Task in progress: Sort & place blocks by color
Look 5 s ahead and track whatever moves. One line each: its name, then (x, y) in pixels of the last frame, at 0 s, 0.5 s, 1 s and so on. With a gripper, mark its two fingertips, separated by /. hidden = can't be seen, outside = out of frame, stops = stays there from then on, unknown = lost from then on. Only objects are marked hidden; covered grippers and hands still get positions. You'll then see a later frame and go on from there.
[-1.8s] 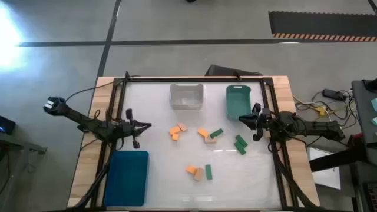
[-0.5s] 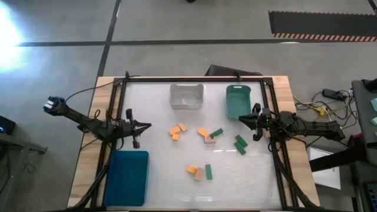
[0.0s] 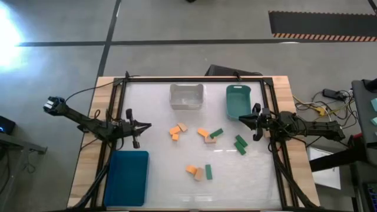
robot's left gripper: (152, 126)/(152, 126) (152, 126)/(152, 126) (152, 126)/(152, 126) (151, 123)/(151, 123) (141, 114)/(141, 114) (133, 107)/(133, 107) stops
robot's right gripper: (236, 120)/(236, 119) (236, 120)/(236, 119) (236, 120)/(236, 119) (237, 115)/(237, 114) (240, 112)/(240, 111) (234, 111)/(234, 110) (227, 115)/(227, 114) (235, 129)/(236, 128) (243, 142)/(244, 142) (241, 146)/(244, 144) (237, 149)/(243, 146)

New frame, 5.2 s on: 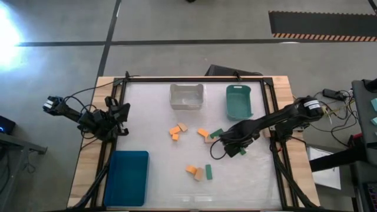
green rectangular block: (240, 148) (239, 148) (237, 150) (234, 145) (227, 130) (227, 107) hidden hidden hidden (239, 105) (239, 105)
robot's left gripper: (134, 107)/(134, 108) (134, 107)/(134, 108) (134, 107)/(134, 108) (135, 108)/(135, 108) (134, 107)/(134, 107) (134, 107)/(134, 107) (129, 103)/(129, 104) (129, 104)/(129, 104) (126, 101)/(126, 102) (128, 102)/(128, 102) (142, 107)/(142, 107)
robot's right gripper: (237, 150)/(242, 146) (233, 152)/(237, 148) (233, 151)/(235, 149) (232, 150)/(234, 148) (223, 133)/(225, 130) (222, 102)/(225, 100) (233, 101)/(236, 100) (240, 102)/(242, 100) (236, 104)/(240, 101) (229, 101)/(233, 97) (219, 111)/(221, 105)

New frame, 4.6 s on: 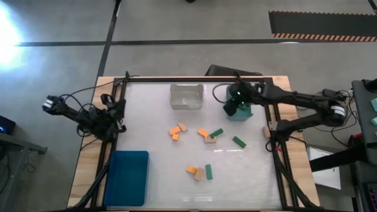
robot's left gripper: (130, 103)/(130, 103) (148, 109)/(148, 109) (168, 119)/(168, 119) (181, 124)/(181, 124) (181, 141)/(181, 141) (175, 136)/(174, 141) stops
robot's right gripper: (226, 102)/(230, 98) (220, 114)/(221, 107) (226, 121)/(227, 114) (231, 120)/(232, 113) stops

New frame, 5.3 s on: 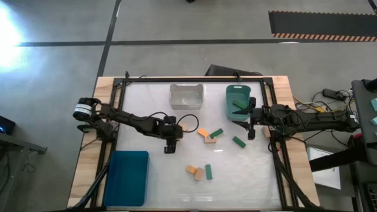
small orange cube: (178, 137) hidden (184, 139) (185, 141) hidden hidden hidden hidden (128, 168) stops
robot's left gripper: (178, 135)/(178, 140) (182, 137)/(182, 141) (184, 137)/(184, 142) (185, 139)/(184, 144) (169, 147)/(169, 152) (132, 162)/(133, 167) (128, 166)/(130, 171) (127, 164)/(129, 171) (136, 166)/(138, 172) (163, 144)/(164, 150) (171, 131)/(172, 137)

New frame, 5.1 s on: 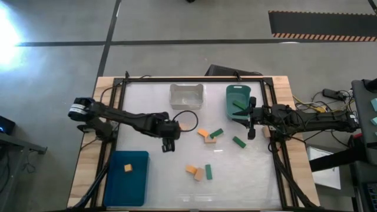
orange rectangular block: hidden hidden hidden hidden hidden hidden (174, 130) (175, 129) (175, 128) (186, 117) (191, 100)
robot's left gripper: (172, 130)/(173, 136) (175, 128)/(176, 134) (175, 127)/(177, 133) (175, 125)/(177, 133) (176, 126)/(178, 135) (173, 126)/(176, 135) (173, 127)/(176, 135) (174, 128)/(175, 134) (175, 128)/(177, 132) (184, 114)/(185, 118) (189, 97)/(189, 102)

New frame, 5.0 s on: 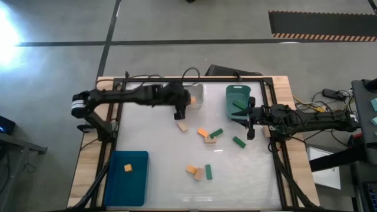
robot's left gripper: (189, 97)/(189, 102) (189, 90)/(189, 94) (187, 91)/(187, 97) (190, 90)/(190, 97) (194, 105)/(194, 114) (183, 112)/(184, 122) (178, 111)/(180, 121) (176, 112)/(178, 122) stops
robot's right gripper: (231, 119)/(231, 115) (231, 119)/(231, 115) (231, 119)/(231, 115) (231, 119)/(231, 116) (227, 121)/(227, 118) (220, 120)/(220, 118) (212, 120)/(212, 117) (208, 123)/(208, 121) (204, 130)/(204, 128) (200, 135)/(202, 129) (201, 136)/(204, 129)

